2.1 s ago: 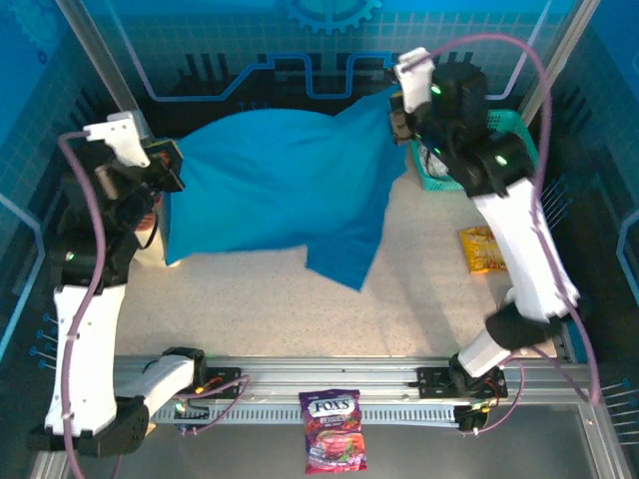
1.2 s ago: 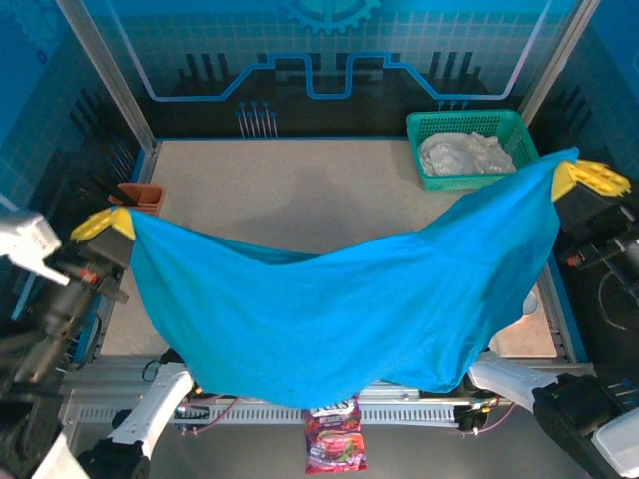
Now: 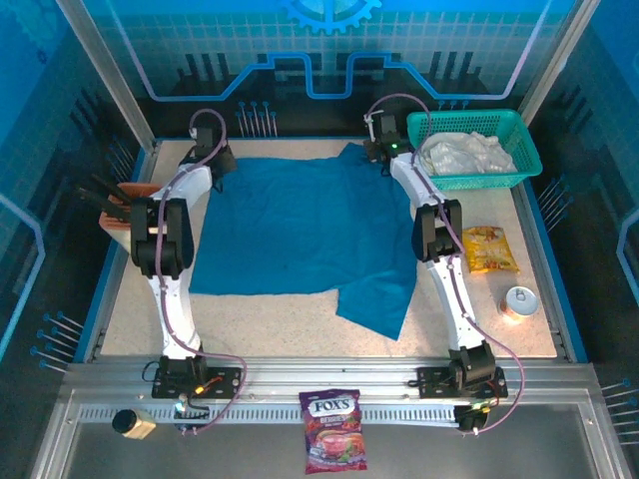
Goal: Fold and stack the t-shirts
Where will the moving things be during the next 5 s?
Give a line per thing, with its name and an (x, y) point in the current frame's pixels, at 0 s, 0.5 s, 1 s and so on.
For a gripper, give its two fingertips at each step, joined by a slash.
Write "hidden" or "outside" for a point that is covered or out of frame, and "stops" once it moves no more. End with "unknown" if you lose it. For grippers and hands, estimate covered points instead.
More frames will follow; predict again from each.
teal t-shirt: (312, 232) (312, 229) (312, 229) (312, 236) (313, 245) stops
robot's left gripper: (219, 162)/(219, 162) (212, 158)/(212, 158) (212, 166)/(212, 166) (206, 173)/(206, 173) (208, 202)/(209, 202) (192, 208)/(206, 200) (193, 198)/(200, 194) (187, 201)/(197, 195) (187, 203)/(197, 198) stops
robot's right gripper: (378, 144)/(379, 144) (388, 123)/(389, 123) (393, 132)/(394, 132) (399, 158)/(400, 157) (397, 201)/(398, 201) (393, 223)/(407, 224) (363, 187)/(377, 186) (363, 191)/(375, 191) (363, 193)/(366, 193) (363, 199)/(364, 199) (349, 223)/(353, 223)

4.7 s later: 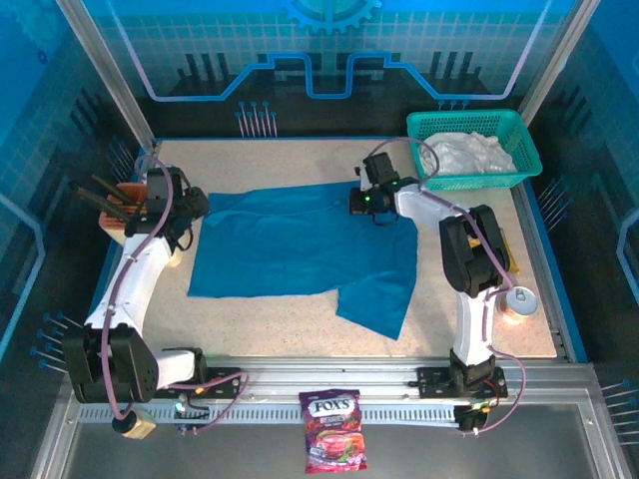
robot's left gripper: (187, 205)/(198, 198) (189, 207)/(203, 199) (215, 202)/(224, 199) (224, 224)/(228, 223) (216, 213)/(223, 211) (216, 199)/(220, 198) (219, 199)/(224, 198) (216, 201)/(219, 201) (210, 201)/(212, 201) (206, 162)/(227, 156) (179, 187)/(214, 173)
robot's right gripper: (353, 206)/(353, 206) (351, 216)/(359, 217) (378, 181)/(386, 183) (379, 199)/(382, 200) (382, 195)/(388, 196) (383, 178)/(387, 179) (384, 186)/(386, 187) (392, 191)/(392, 191) (392, 187)/(396, 188) (385, 192)/(395, 193) (393, 238)/(399, 239)

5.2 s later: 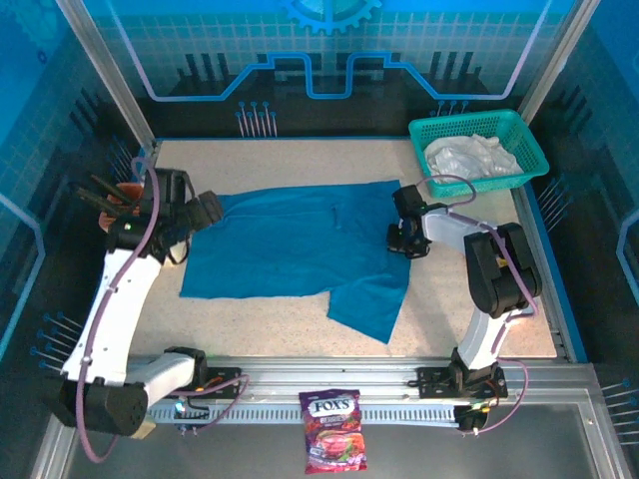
teal t-shirt: (307, 249) (320, 248) (325, 247) (326, 246) (326, 246) (324, 247) (321, 250) (321, 250) (321, 250) (320, 248) (318, 243)
robot's left gripper: (177, 222)/(211, 206) (185, 291)/(212, 273) (195, 321)/(216, 301) (200, 308)/(210, 296) (200, 304)/(208, 292) (203, 304)/(205, 301) (204, 302)/(204, 302) (206, 298)/(206, 297) (212, 289)/(212, 289) (213, 283)/(213, 283) (209, 281)/(209, 281)
robot's right gripper: (395, 248)/(400, 249) (414, 245)/(417, 245) (416, 239)/(422, 241) (413, 226)/(427, 229) (414, 223)/(430, 226) (414, 221)/(432, 223) (393, 227)/(412, 213) (393, 313)/(392, 288) (411, 344)/(405, 326) (411, 339)/(408, 330) (404, 315)/(404, 314)

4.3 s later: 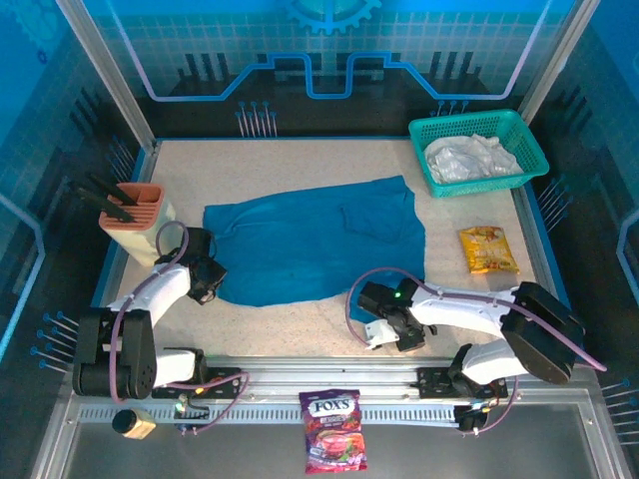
teal t-shirt: (321, 250) (319, 245) (317, 241) (316, 236) (315, 228) (315, 227) (315, 227) (315, 227) (313, 224) (306, 225) (305, 231)
robot's left gripper: (214, 284)/(214, 284) (210, 281)/(210, 281) (207, 279)/(208, 279) (204, 259)/(204, 259) (203, 244)/(203, 244) (198, 253)/(211, 242) (193, 239)/(221, 219) (227, 212)/(228, 211) (233, 224)/(233, 224) (231, 244)/(231, 243) (257, 284)/(258, 283)
robot's right gripper: (411, 341)/(406, 327) (406, 323)/(406, 322) (402, 277)/(402, 276) (398, 224)/(398, 223) (396, 199)/(396, 198) (391, 200)/(391, 199) (393, 189)/(410, 178) (399, 211)/(400, 211) (388, 234)/(389, 234) (381, 207)/(382, 207) (367, 189)/(367, 189)

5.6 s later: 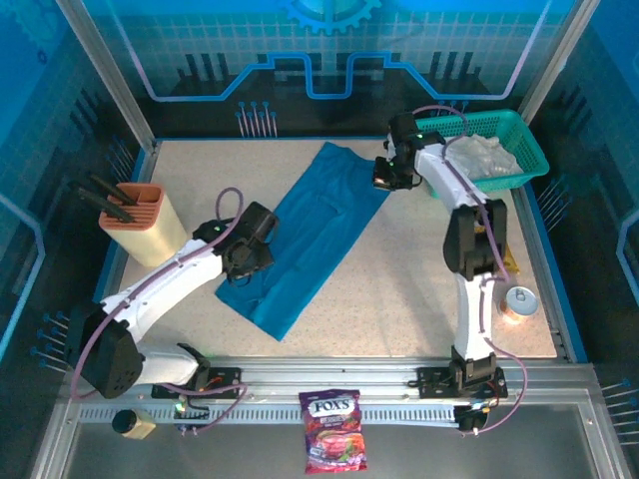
teal t-shirt: (305, 239) (305, 239) (307, 239) (312, 238) (326, 243) (331, 241) stops
robot's left gripper: (251, 265)/(257, 262) (235, 284)/(238, 282) (242, 290)/(243, 289) (260, 300)/(261, 300) (290, 321)/(291, 320) (292, 290)/(301, 289) (276, 199)/(316, 221) (287, 278)/(288, 319) (298, 312)/(291, 348) (300, 313)/(293, 346) (296, 311)/(289, 339)
robot's right gripper: (376, 187)/(377, 188) (349, 231)/(349, 231) (346, 233)/(346, 234) (351, 224)/(351, 224) (358, 222)/(359, 222) (368, 216)/(369, 216) (379, 217)/(398, 202) (378, 321)/(383, 289) (367, 338)/(367, 310) (359, 338)/(359, 313) (360, 341)/(360, 319)

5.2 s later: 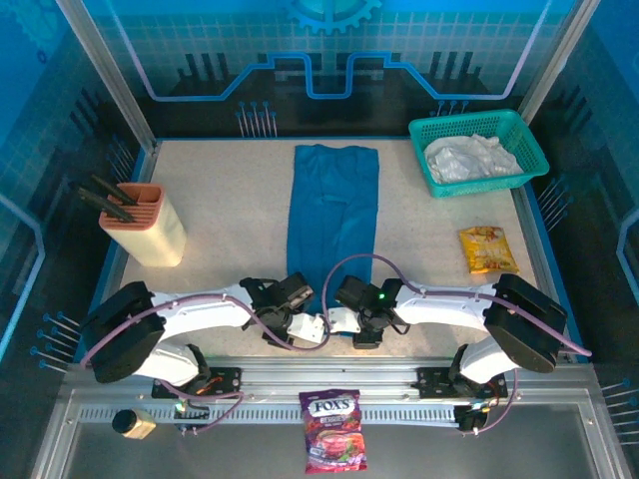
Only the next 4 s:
teal t-shirt: (332, 241) (329, 245) (329, 232) (329, 215) (329, 212) stops
robot's left gripper: (296, 317)/(290, 339) (294, 329)/(294, 330) (299, 298)/(299, 298) (301, 219)/(301, 219) (297, 213)/(297, 214) (304, 206)/(304, 208) (295, 176)/(307, 202) (294, 191)/(300, 229) (300, 247)/(294, 278)
robot's right gripper: (360, 340)/(359, 322) (362, 332)/(362, 331) (356, 313)/(356, 312) (360, 228)/(360, 227) (360, 218)/(360, 218) (364, 216)/(365, 215) (358, 212)/(373, 197) (360, 247)/(368, 217) (363, 274)/(365, 248)

